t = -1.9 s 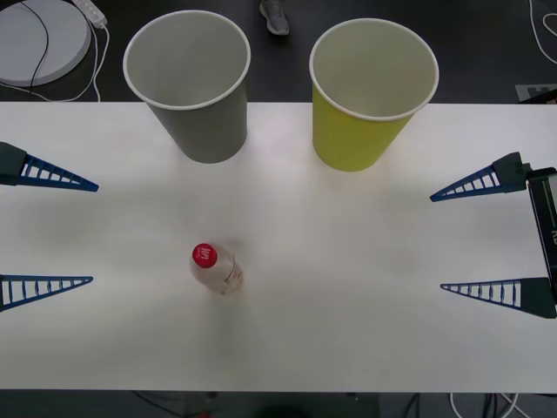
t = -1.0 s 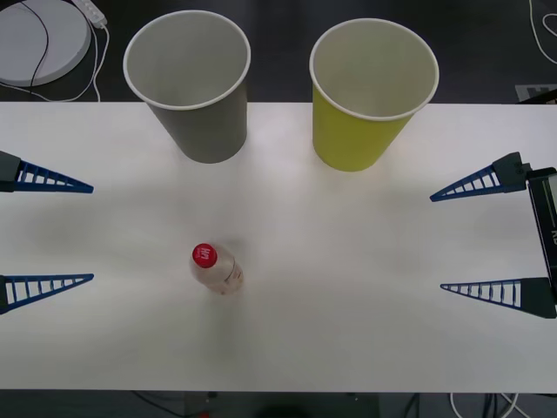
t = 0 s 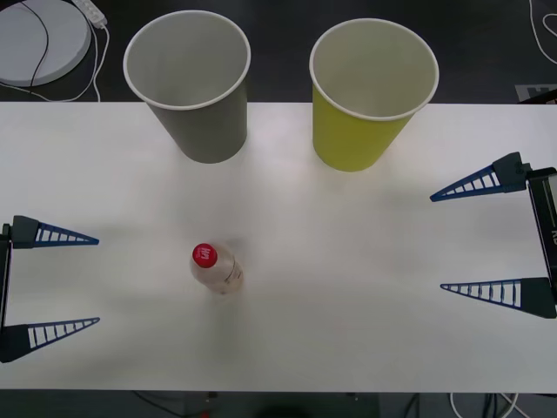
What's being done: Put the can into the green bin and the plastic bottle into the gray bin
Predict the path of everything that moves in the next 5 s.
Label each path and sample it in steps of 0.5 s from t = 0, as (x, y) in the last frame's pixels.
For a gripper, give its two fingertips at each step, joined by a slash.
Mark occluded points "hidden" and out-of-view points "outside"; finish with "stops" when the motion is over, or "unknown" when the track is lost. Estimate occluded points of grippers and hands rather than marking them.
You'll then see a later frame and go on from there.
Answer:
clear plastic bottle with red cap: (217, 269) (217, 269) (217, 269) (217, 269) (217, 269) (217, 269) (217, 269) (218, 267) (217, 263) (214, 258) (189, 244)
robot's left gripper: (97, 317)/(98, 245) (117, 320)/(116, 252) (143, 315)/(138, 250) (175, 310)/(166, 248) (202, 304)/(191, 244) (227, 296)/(214, 237) (244, 293)/(230, 235) (242, 278)/(235, 248) (240, 269)/(237, 257) (237, 261)/(234, 250) (213, 245)/(210, 233)

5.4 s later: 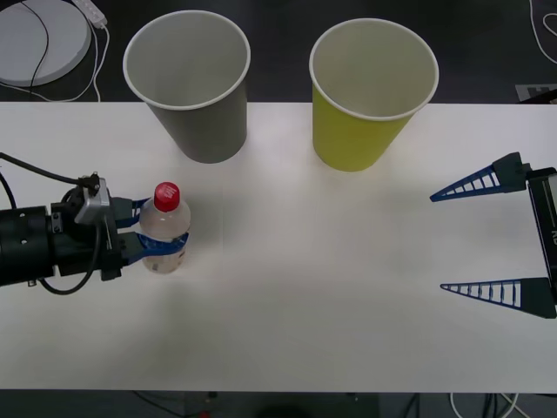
clear plastic bottle with red cap: (164, 231) (136, 210) (108, 191) (79, 175) (41, 161) (10, 144) (0, 121) (2, 95) (13, 64) (31, 41) (55, 29)
robot's left gripper: (190, 229)/(186, 217) (161, 206)/(157, 196) (133, 184)/(127, 175) (108, 168)/(101, 160) (71, 156)/(65, 147) (32, 142)/(26, 132) (6, 126)/outside (18, 107)/(11, 98) (37, 64)/(30, 54) (69, 25)/(62, 15) (100, 9)/(93, 0)

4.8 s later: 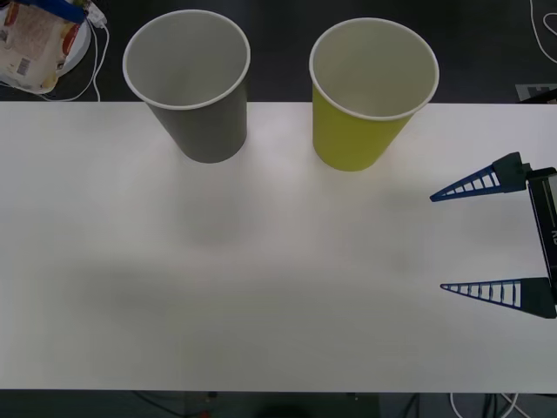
clear plastic bottle with red cap: (44, 31) (72, 26) (98, 21) (111, 18) (124, 14) (134, 12) (140, 11) (165, 36) (203, 78) (210, 89) (210, 88)
robot's left gripper: (86, 13)/(79, 4) (122, 13)/(116, 5) (143, 11)/(137, 2) (159, 6)/outside (169, 3)/outside outside outside (200, 6)/outside (203, 10)/outside (201, 12)/outside (179, 27)/outside

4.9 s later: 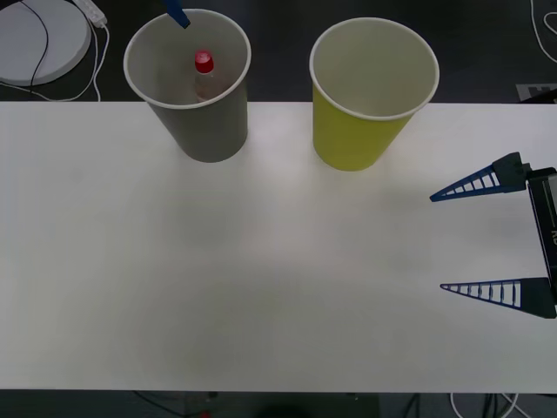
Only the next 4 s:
robot's left gripper: (184, 25)/outside (149, 49)/(122, 7) (128, 79)/(109, 37) (120, 110)/(106, 63) (117, 143)/(107, 90) (93, 190)/(91, 126) (80, 230)/(82, 160) (67, 263)/(73, 187) (47, 285)/(60, 205)

